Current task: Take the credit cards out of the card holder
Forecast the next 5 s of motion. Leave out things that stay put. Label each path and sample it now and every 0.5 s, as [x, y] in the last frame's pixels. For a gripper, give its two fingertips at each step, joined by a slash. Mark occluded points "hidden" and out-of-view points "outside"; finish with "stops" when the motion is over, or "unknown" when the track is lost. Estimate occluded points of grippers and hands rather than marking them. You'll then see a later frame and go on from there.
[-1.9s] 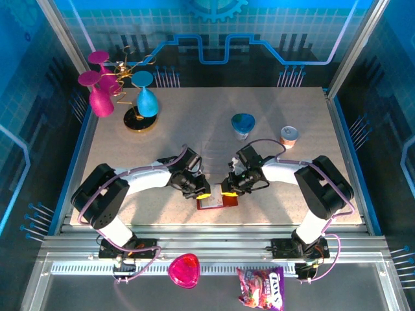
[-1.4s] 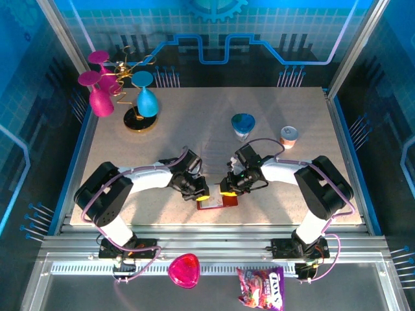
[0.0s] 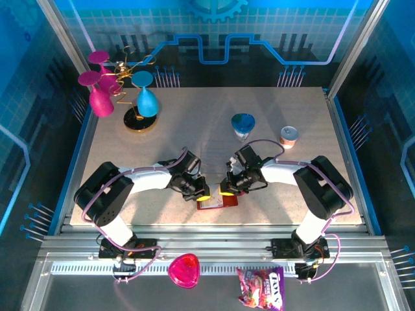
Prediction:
pink credit card: [213, 196] [222, 193] [225, 193] [224, 193] [224, 192] [225, 191] [227, 179] [224, 167] [217, 160] [212, 158] [216, 160]
robot's left gripper: [207, 198]/[209, 197] [207, 198]/[209, 197] [207, 198]/[209, 197] [207, 198]/[209, 197] [206, 198]/[209, 197] [204, 197]/[207, 195] [200, 189]/[203, 188] [189, 181]/[193, 179] [184, 179]/[188, 177] stops
robot's right gripper: [221, 193]/[221, 193] [228, 191]/[228, 191] [230, 190]/[231, 191] [226, 191]/[227, 192] [227, 190]/[227, 190] [229, 192]/[229, 192] [228, 177]/[228, 177] [228, 166]/[228, 166] [216, 156]/[216, 156] [213, 157]/[213, 157] [218, 158]/[218, 158]

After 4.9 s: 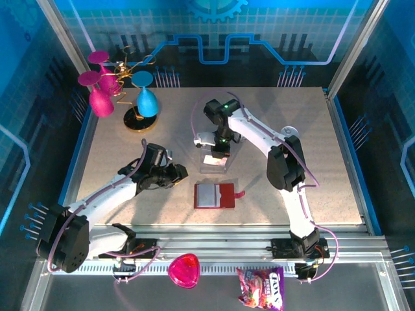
robot's left gripper: [183, 178]/[187, 175] [183, 178]/[187, 175] [182, 177]/[186, 174] [182, 177]/[186, 174] [182, 177]/[186, 174] [182, 177]/[186, 175] [186, 178]/[189, 175] [188, 179]/[191, 176] [191, 187]/[193, 186] [195, 197]/[196, 196] [195, 198]/[196, 198]
robot's right gripper: [216, 158]/[216, 158] [219, 160]/[219, 160] [218, 163]/[218, 162] [217, 162]/[217, 160] [214, 159]/[214, 159] [214, 161]/[214, 161] [213, 153]/[214, 151] [216, 163]/[217, 162] [213, 181]/[215, 181] [208, 187]/[211, 188] [206, 193]/[210, 194]

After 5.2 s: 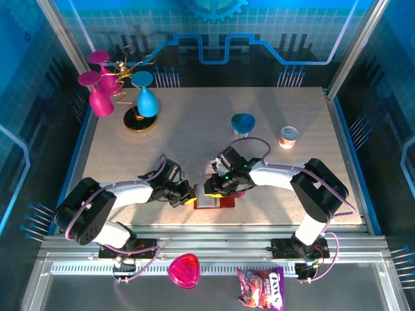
robot's left gripper: [195, 199]/[196, 198] [195, 199]/[195, 198] [195, 199]/[195, 199] [194, 198]/[196, 197] [196, 195]/[199, 192] [198, 196]/[202, 193] [198, 196]/[203, 192] [199, 195]/[202, 193] [202, 191]/[206, 188] [210, 189]/[216, 185] [217, 193]/[225, 188]
robot's right gripper: [205, 194]/[211, 195] [205, 195]/[211, 197] [206, 196]/[212, 197] [206, 196]/[212, 198] [207, 195]/[211, 197] [206, 195]/[211, 197] [207, 195]/[211, 197] [207, 195]/[211, 197] [211, 189]/[216, 192] [225, 180]/[231, 182] [230, 183]/[236, 185]

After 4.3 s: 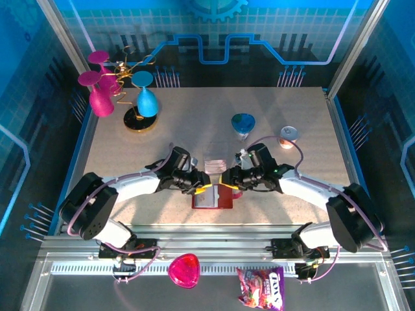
robot's left gripper: [206, 189]/[211, 185] [215, 191]/[222, 186] [219, 195]/[228, 190] [218, 194]/[227, 190] [218, 197]/[228, 194] [217, 201]/[227, 198] [217, 200]/[227, 198] [213, 194]/[223, 190] [203, 196]/[212, 192] [200, 197]/[206, 193] [201, 195]/[204, 194]
robot's right gripper: [220, 181]/[226, 184] [229, 181]/[235, 183] [232, 183]/[238, 186] [232, 183]/[238, 186] [232, 183]/[238, 186] [232, 184]/[238, 186] [232, 184]/[238, 186] [231, 184]/[238, 187] [221, 186]/[227, 188] [213, 191]/[218, 192] [208, 192]/[212, 193]

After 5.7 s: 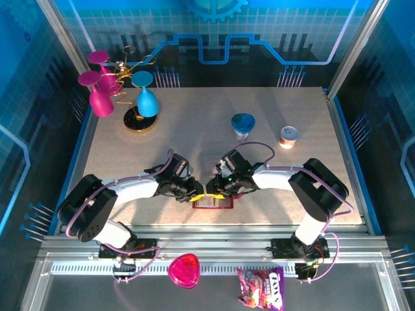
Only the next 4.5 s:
robot's right gripper: [207, 194]/[213, 195] [207, 194]/[214, 196] [208, 193]/[215, 195] [209, 192]/[216, 194] [211, 191]/[216, 193] [213, 192]/[218, 194] stops

